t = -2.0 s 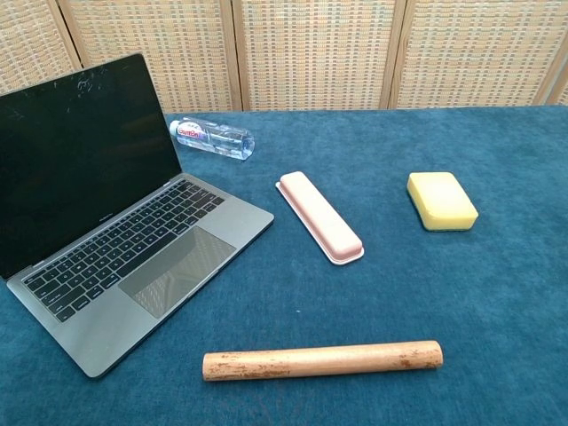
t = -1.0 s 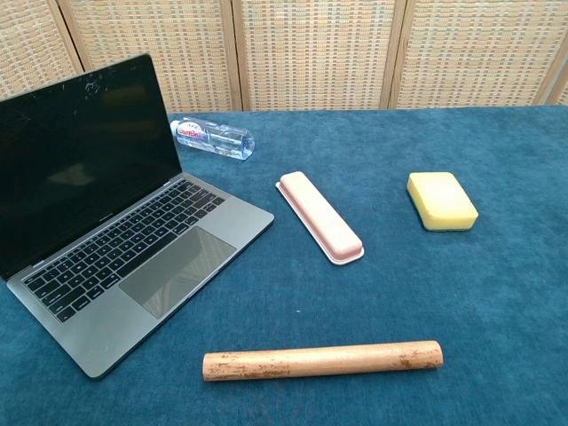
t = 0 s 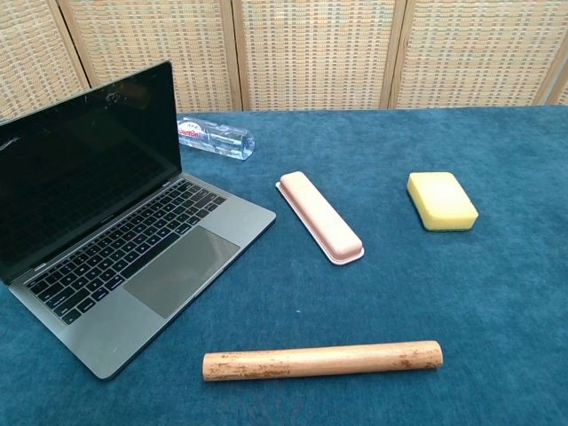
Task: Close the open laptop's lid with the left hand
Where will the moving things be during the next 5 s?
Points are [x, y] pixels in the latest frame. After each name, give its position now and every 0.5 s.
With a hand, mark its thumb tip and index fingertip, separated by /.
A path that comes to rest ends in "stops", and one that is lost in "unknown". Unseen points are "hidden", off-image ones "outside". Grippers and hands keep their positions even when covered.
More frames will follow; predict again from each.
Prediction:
grey laptop: [114, 224] [116, 228] [121, 238] [126, 248] [132, 256] [137, 259] [139, 261] [141, 263] stops
robot hand: outside outside [0, 202]/[21, 200] [0, 220]/[47, 220] [0, 242]/[74, 243] [12, 259]/[91, 259] [23, 271]/[101, 271] [35, 282]/[110, 285] [41, 283]/[114, 285] [31, 244]/[92, 240] [0, 142]/[8, 127]

